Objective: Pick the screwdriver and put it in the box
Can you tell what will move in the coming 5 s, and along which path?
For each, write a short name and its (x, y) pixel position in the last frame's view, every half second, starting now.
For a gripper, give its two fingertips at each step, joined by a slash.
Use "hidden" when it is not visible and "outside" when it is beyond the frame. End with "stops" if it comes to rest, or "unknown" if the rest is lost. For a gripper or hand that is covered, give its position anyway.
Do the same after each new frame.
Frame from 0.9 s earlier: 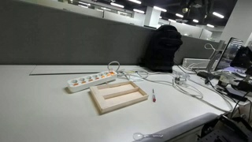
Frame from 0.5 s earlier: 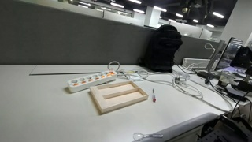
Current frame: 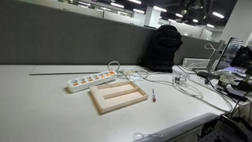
gripper: (198, 25)/(184, 21) (185, 38)/(169, 38) (178, 57)/(162, 56) (177, 57)/(161, 56) (172, 70)/(157, 67) (168, 82)/(153, 78) (166, 88)/(151, 84) (169, 91)/(154, 87) (168, 94)/(153, 90) (164, 94)/(150, 91) (162, 96)/(149, 93)

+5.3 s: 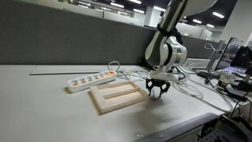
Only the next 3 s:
red-capped screwdriver: (154, 96) (154, 96) (151, 91) (143, 85) (137, 88) (134, 91) (133, 93)
gripper: (160, 96)/(150, 94) (156, 95)/(152, 95) (154, 92)/(150, 91) (145, 82)/(141, 81) (139, 87)/(135, 86) (136, 91)/(132, 89) (138, 91)/(130, 88)

